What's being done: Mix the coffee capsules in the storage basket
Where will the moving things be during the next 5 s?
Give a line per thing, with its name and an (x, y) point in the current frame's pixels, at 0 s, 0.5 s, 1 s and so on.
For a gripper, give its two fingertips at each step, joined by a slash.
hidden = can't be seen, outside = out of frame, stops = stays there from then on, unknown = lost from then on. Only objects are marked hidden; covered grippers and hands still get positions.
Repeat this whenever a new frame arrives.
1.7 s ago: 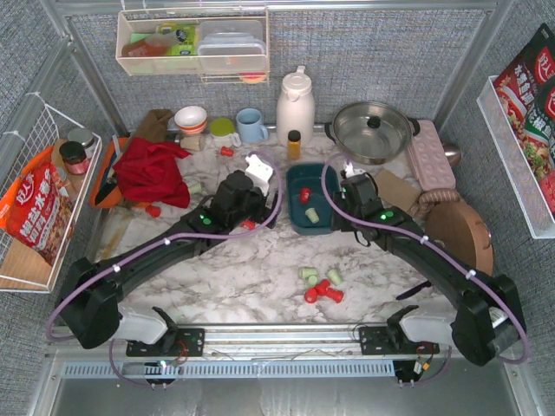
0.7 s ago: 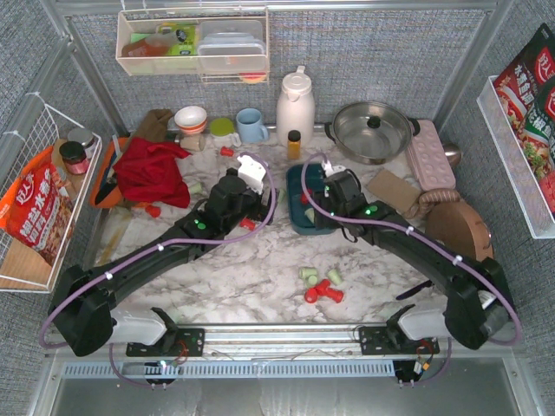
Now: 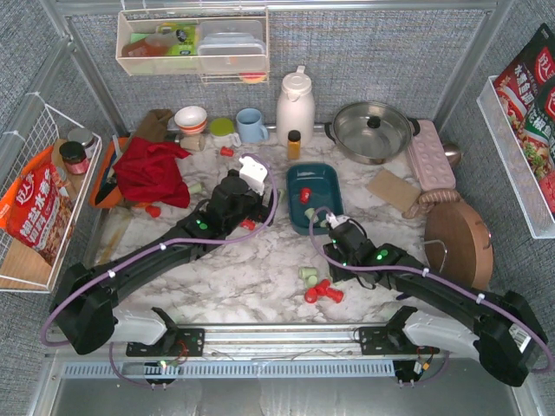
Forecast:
red coffee capsule: (248, 224) (248, 224) (248, 224) (248, 224) hidden hidden hidden hidden hidden (315, 209) (317, 206)
robot's left gripper: (249, 190)/(277, 203) (249, 190)/(277, 203) (249, 190)/(277, 202) (239, 190)/(269, 198) (223, 202)/(251, 205) (239, 219)/(259, 224) (240, 222)/(257, 227) (254, 196)/(268, 199) (298, 180)/(311, 183) (284, 183)/(309, 188) (204, 220)/(231, 205)
robot's right gripper: (331, 272)/(343, 268) (329, 281)/(340, 277) (325, 255)/(334, 252) (315, 207)/(328, 204) (306, 211)/(325, 208) (311, 216)/(331, 212) (312, 217)/(332, 213) (314, 215)/(334, 211) (326, 213)/(348, 211) stops

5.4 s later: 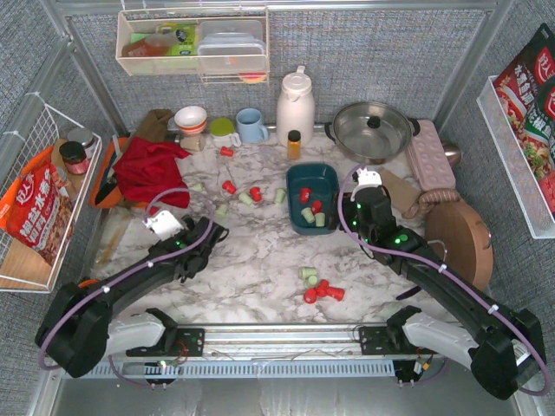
green coffee capsule: hidden hidden hidden hidden hidden hidden hidden (303, 185) (332, 216) stops
robot's left gripper: (172, 257)/(193, 235) (177, 255)/(197, 235) (184, 249)/(198, 238) (177, 250)/(198, 235) (186, 246)/(201, 236) (189, 239)/(202, 231) (233, 201)/(246, 199) (300, 175)/(314, 178) (296, 203)/(316, 207) (269, 201)/(297, 207) (241, 212)/(270, 216)
robot's right gripper: (327, 211)/(350, 210) (326, 212)/(349, 211) (325, 212)/(348, 211) (325, 212)/(347, 211) (325, 212)/(347, 211) (325, 212)/(347, 211) (325, 213)/(348, 212) (331, 213)/(354, 213) (330, 240)/(352, 239) (332, 280)/(350, 276) (327, 280)/(341, 273)

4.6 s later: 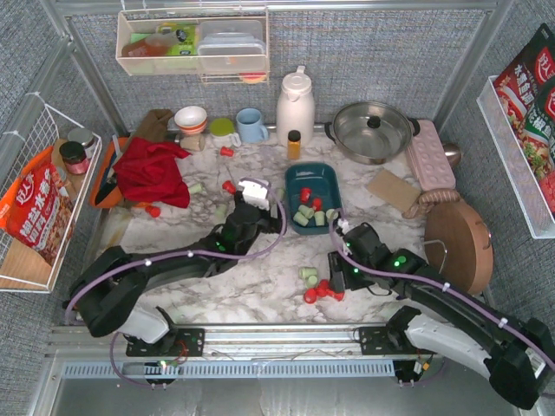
red coffee capsule: (336, 294) hidden hidden (338, 296) hidden hidden (314, 222) hidden hidden hidden hidden
robot's left gripper: (260, 204)/(288, 210) (238, 215)/(267, 219) (226, 221)/(255, 225) (219, 226)/(248, 230) (219, 227)/(248, 231) (223, 230)/(251, 234) (221, 232)/(250, 235) (223, 230)/(252, 234) (230, 228)/(259, 233) stops
robot's right gripper: (330, 286)/(348, 281) (325, 276)/(338, 268) (332, 307)/(334, 291) (331, 299)/(332, 290) (330, 279)/(332, 270) (310, 206)/(316, 200) (303, 193)/(321, 183) (305, 238)/(316, 227) (311, 281)/(323, 271) (309, 283)/(322, 274) (311, 278)/(316, 275)

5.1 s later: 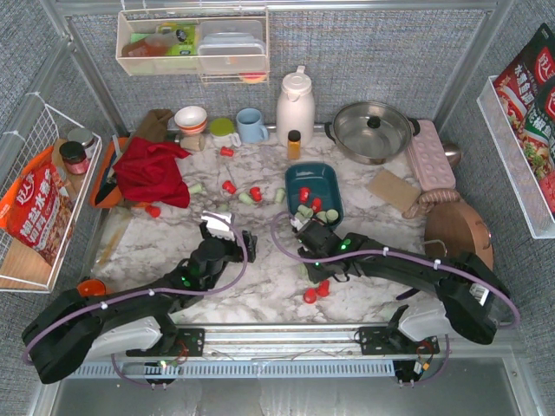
green coffee capsule: (312, 281) (313, 274) hidden hidden hidden hidden (327, 202) stops
robot's left gripper: (228, 231)/(257, 236) (228, 231)/(256, 235) (228, 230)/(256, 235) (226, 231)/(254, 235) (226, 232)/(254, 236) (252, 232)/(278, 244) (296, 238)/(315, 258) (303, 256)/(316, 273) (300, 265)/(307, 275) (291, 240)/(298, 247) (294, 233)/(316, 248)
robot's right gripper: (312, 276)/(317, 274) (317, 265)/(323, 261) (320, 227)/(327, 224) (320, 191)/(327, 189) (319, 195)/(338, 192) (324, 203)/(344, 200) (332, 206)/(352, 204) (332, 212)/(351, 210) (332, 213)/(352, 210) (333, 212)/(353, 209) (335, 216)/(356, 214)

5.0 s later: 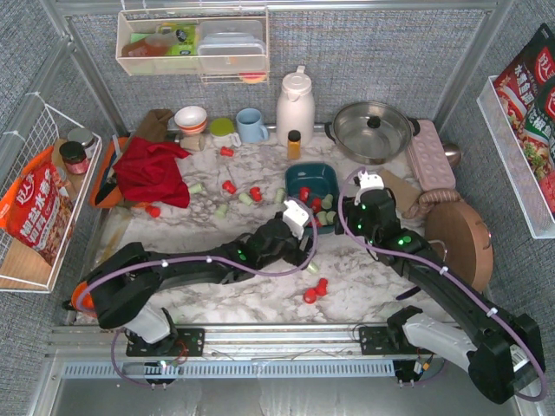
green coffee capsule: (311, 267) hidden hidden hidden hidden (298, 202) (295, 205) stops
red coffee capsule: (322, 287) (322, 287) (322, 287) (322, 287) (322, 287) (322, 287) (322, 288) (325, 289) (330, 292) (330, 272) hidden
robot's left gripper: (295, 235)/(317, 250) (302, 254)/(324, 269) (300, 259)/(317, 272) (299, 254)/(312, 262) (290, 199)/(306, 204) (286, 198)/(312, 206) (266, 205)/(293, 213) (245, 217)/(273, 223) (238, 221)/(266, 225) (236, 221)/(264, 225) (228, 225)/(256, 225)
robot's right gripper: (335, 217)/(355, 214) (335, 216)/(356, 214) (335, 216)/(356, 215) (335, 217)/(356, 215) (334, 217)/(354, 216) (331, 255)/(344, 254) (320, 281)/(334, 282) (321, 280)/(333, 281) (324, 284)/(335, 284) (327, 269)/(334, 268) (334, 197)/(341, 197)

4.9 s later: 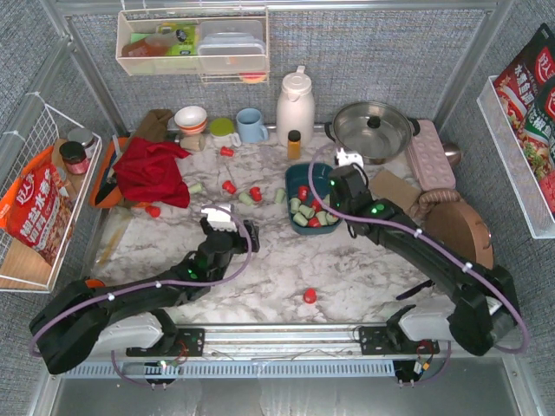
red coffee capsule: (310, 296) (310, 296) (310, 296) (310, 296) hidden hidden hidden hidden hidden hidden (303, 211)
robot's left gripper: (229, 225)/(258, 226) (212, 232)/(240, 227) (245, 231)/(269, 236) (293, 259)/(309, 279) (315, 273)/(327, 294) (315, 283)/(325, 300) (311, 289)/(316, 297) (298, 247)/(305, 253) (297, 191)/(306, 193) (294, 187)/(311, 189) (258, 188)/(287, 186)
robot's right gripper: (334, 200)/(342, 200) (318, 176)/(324, 176) (314, 172)/(343, 171) (345, 178)/(377, 181) (354, 200)/(386, 206) (349, 202)/(379, 207) (347, 202)/(378, 207) (348, 204)/(379, 209) (357, 200)/(386, 209) (356, 199)/(384, 209) (353, 201)/(381, 210)

